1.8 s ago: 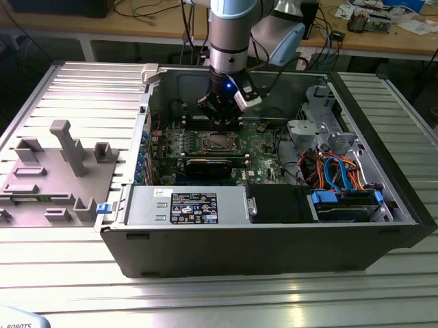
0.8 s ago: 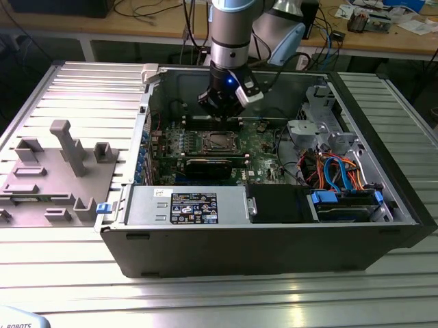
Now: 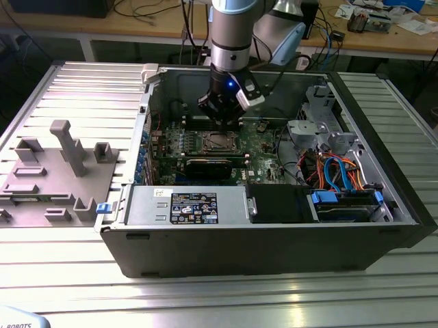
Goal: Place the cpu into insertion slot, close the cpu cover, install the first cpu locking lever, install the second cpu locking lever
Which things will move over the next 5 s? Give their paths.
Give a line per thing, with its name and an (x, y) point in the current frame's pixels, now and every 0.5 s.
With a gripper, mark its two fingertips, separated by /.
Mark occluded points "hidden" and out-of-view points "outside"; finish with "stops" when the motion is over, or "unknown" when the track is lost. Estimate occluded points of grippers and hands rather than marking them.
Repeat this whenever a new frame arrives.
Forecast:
metal CPU socket cover: (220, 126) (220, 129) (220, 132) (220, 135) (220, 138) stops
gripper: (223, 131)/(223, 131) (223, 133)/(223, 133) (224, 136)/(223, 136) (224, 139)/(224, 139) (224, 141)/(224, 141) (225, 135)/(225, 135) (226, 131)/(225, 131) stops

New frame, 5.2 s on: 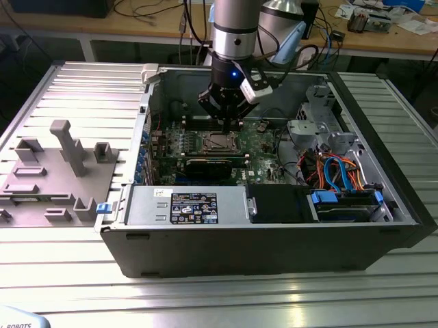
gripper: (226, 132)/(226, 132) (226, 133)/(226, 133) (226, 134)/(226, 134) (226, 134)/(226, 134) (226, 135)/(226, 135) (227, 136)/(226, 136) (226, 138)/(226, 138) (223, 141)/(223, 141) (217, 142)/(217, 142) (210, 144)/(210, 144) (208, 148)/(207, 148)

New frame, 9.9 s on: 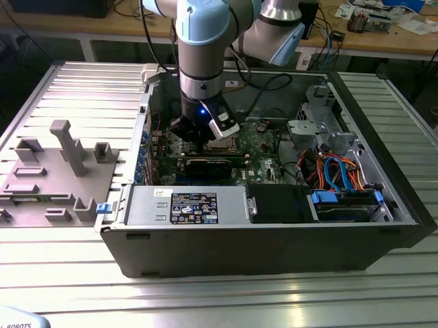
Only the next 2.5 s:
gripper: (201, 150)/(200, 150) (201, 148)/(201, 148) (208, 147)/(207, 147) (217, 147)/(217, 147) (225, 144)/(225, 144) (226, 136)/(225, 136)

